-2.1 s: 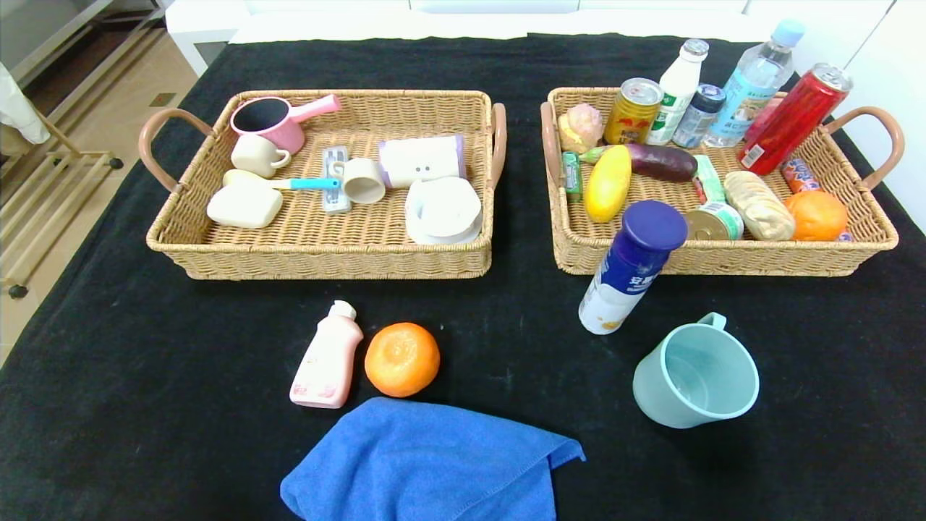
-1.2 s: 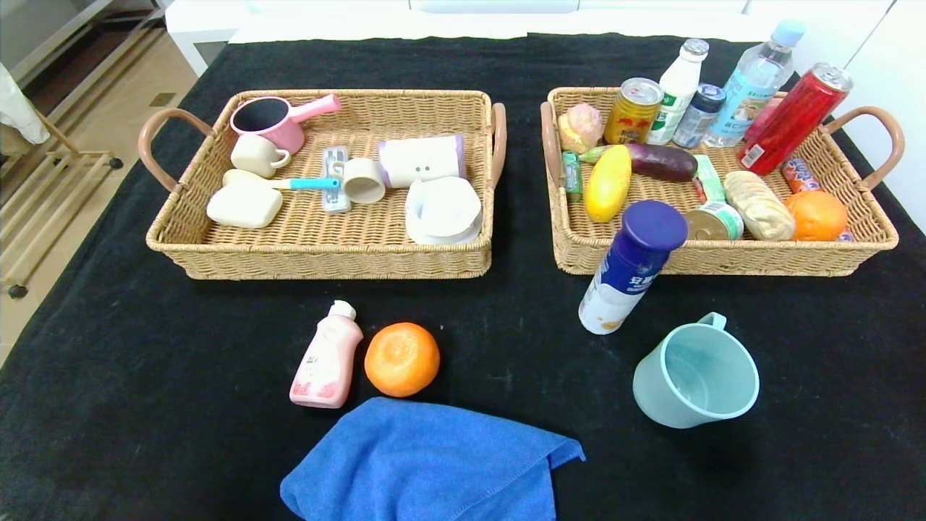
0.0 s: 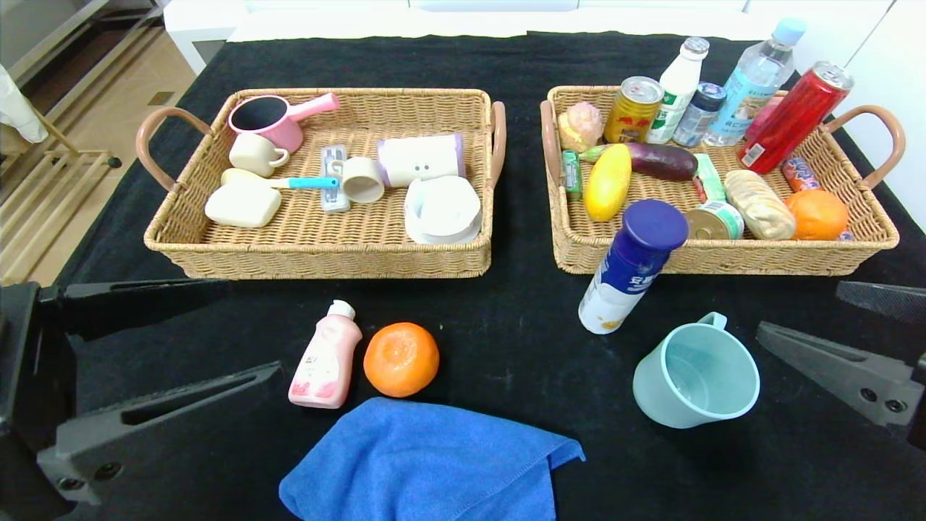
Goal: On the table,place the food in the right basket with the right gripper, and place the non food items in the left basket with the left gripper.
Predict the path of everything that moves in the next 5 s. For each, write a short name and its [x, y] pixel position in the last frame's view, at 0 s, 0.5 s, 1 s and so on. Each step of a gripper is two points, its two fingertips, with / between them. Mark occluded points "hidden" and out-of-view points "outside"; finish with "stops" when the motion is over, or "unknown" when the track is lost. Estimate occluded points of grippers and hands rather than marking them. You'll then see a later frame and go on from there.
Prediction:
blue and white yogurt bottle: [631, 266] [631, 266] [631, 266] [631, 266] [631, 266] [631, 266] [632, 266] [637, 264] [649, 255] [665, 243] [695, 180]
right gripper: [758, 330]/[838, 288] [714, 333]/[795, 291] [638, 308]/[722, 269] [590, 287]/[676, 253] [589, 275]/[675, 243] [587, 263]/[675, 234] [588, 255]/[673, 228] [594, 255]/[666, 231] [604, 247]/[674, 224] [616, 234]/[690, 212] [640, 170]/[720, 152]

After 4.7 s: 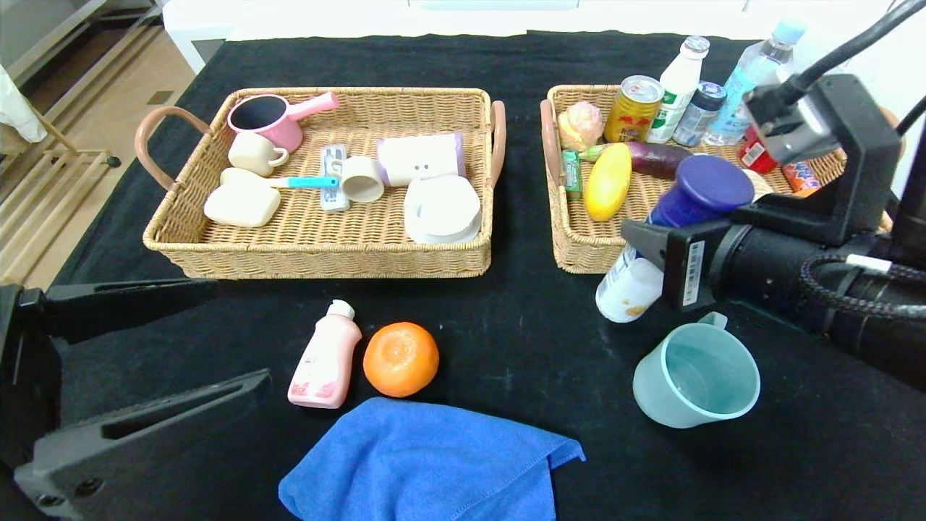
blue and white yogurt bottle: [673, 237] [708, 146] [718, 124] [725, 110] [720, 126] [712, 140] [704, 148] stops
right gripper: [622, 229]/[697, 207] [654, 135]/[734, 120] [674, 111]/[745, 99] [689, 95]/[753, 86] [685, 113]/[746, 103] [678, 124]/[743, 115] [673, 130]/[748, 121] [694, 168]/[772, 151] [729, 239]/[809, 213] [724, 285]/[804, 257] [718, 330]/[799, 301]

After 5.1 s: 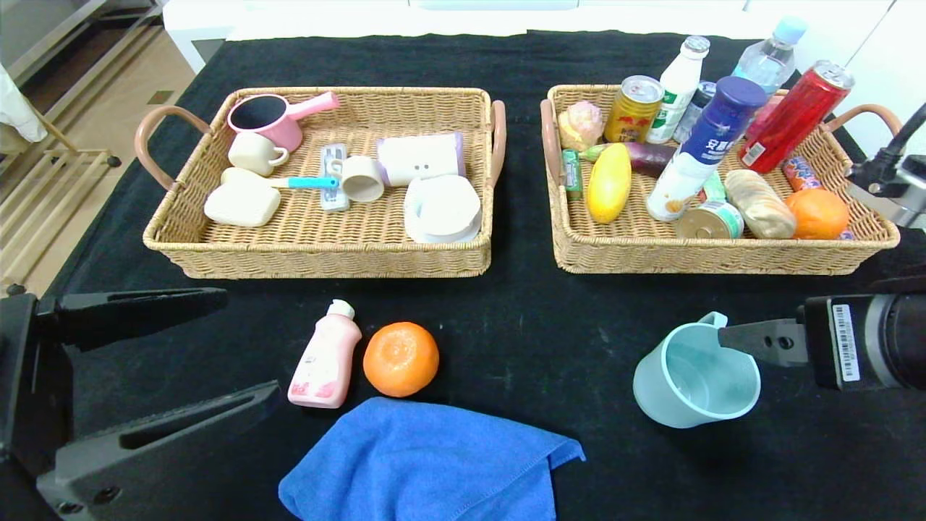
teal mug: [696, 373] [696, 373] [696, 373] [697, 374] [708, 378] [709, 376] [712, 362] [689, 300] [586, 277] [534, 295] [506, 310]
right gripper: [718, 336]/[799, 307] [693, 353]/[770, 336] [680, 376]/[754, 364] [700, 378]/[766, 370] [719, 382]/[738, 379] [720, 380]/[739, 378] [721, 365]/[739, 362] [695, 302]/[715, 300] [599, 278]/[615, 275] [542, 301]/[557, 298] [513, 315]/[527, 312]

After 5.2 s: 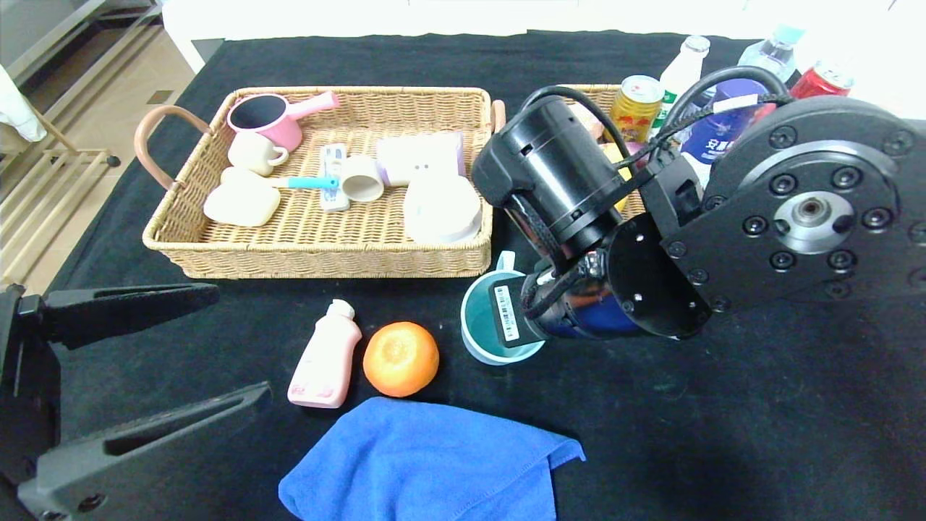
left gripper: [269, 384]/[218, 288] [269, 385]/[218, 289] [263, 379]/[213, 285] [265, 381]/[212, 288] [264, 379]/[205, 293] [265, 375]/[196, 304] [272, 387]/[199, 318] [267, 376]/[192, 307] [262, 375]/[180, 318] [257, 374]/[168, 328] [277, 374]/[188, 335]
right gripper: [511, 318]/[525, 316] [496, 316]/[546, 309] [489, 302]/[554, 292] [507, 290]/[587, 267] [550, 312]/[634, 273] [618, 354]/[679, 299] [685, 430]/[729, 345] [732, 448]/[770, 355] [730, 445]/[769, 355] stops

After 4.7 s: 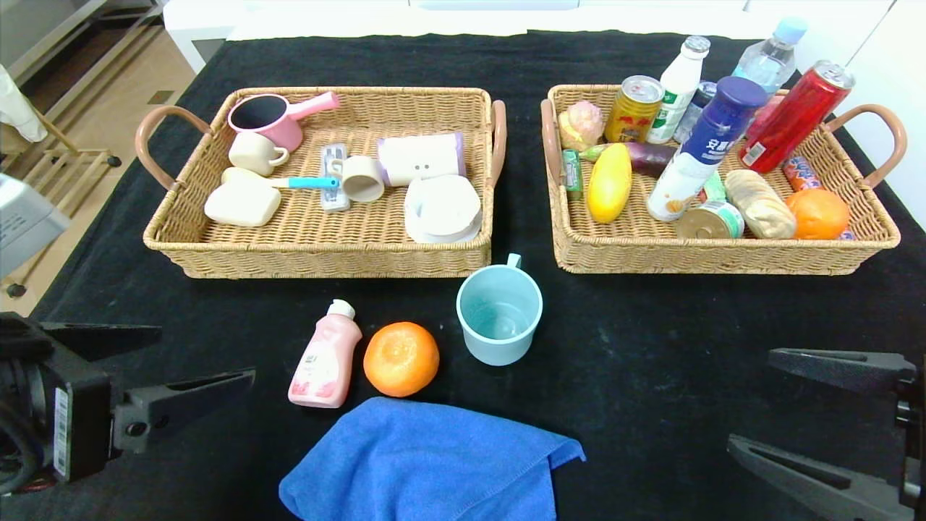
small pink bottle: [326, 359] [326, 359] [326, 359] [326, 359] [326, 359] [326, 359] [326, 359] [324, 358] [322, 358] [316, 350] [306, 338]
left gripper: [255, 373]/[162, 333] [296, 374]/[210, 336] [330, 375]/[251, 341] [348, 376]/[275, 345] [356, 375]/[282, 347] [356, 376]/[285, 349] [359, 375]/[287, 352] [352, 372]/[291, 353] [346, 370]/[296, 354] [338, 362]/[292, 348] [331, 350]/[283, 336]

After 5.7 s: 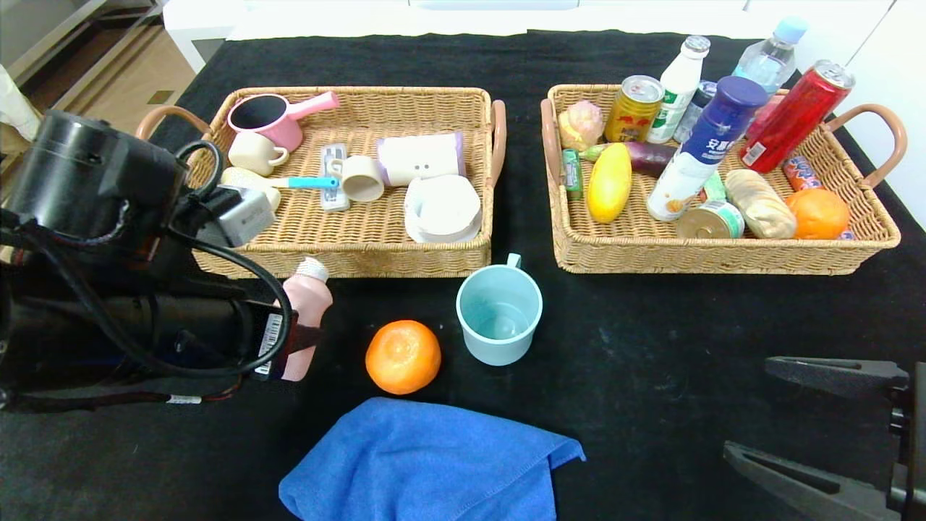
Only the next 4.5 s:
small pink bottle: [294, 323] [287, 247] [284, 165] [291, 153] [298, 174] [311, 199] [311, 200] [311, 200] hidden hidden
left gripper: [321, 334]/[271, 321] [317, 259]/[262, 250] [318, 175]/[258, 172] [321, 160]/[265, 161] [325, 170]/[264, 169] [340, 174]/[268, 172] [381, 187]/[309, 182] [435, 217]/[367, 207] [469, 260]/[405, 250] [503, 304]/[444, 294]
right gripper: [723, 449]/[765, 365] [727, 448]/[768, 363] [734, 446]/[774, 359] [736, 446]/[777, 359] [736, 448]/[776, 360] [736, 448]/[777, 359] [741, 446]/[780, 357] stops

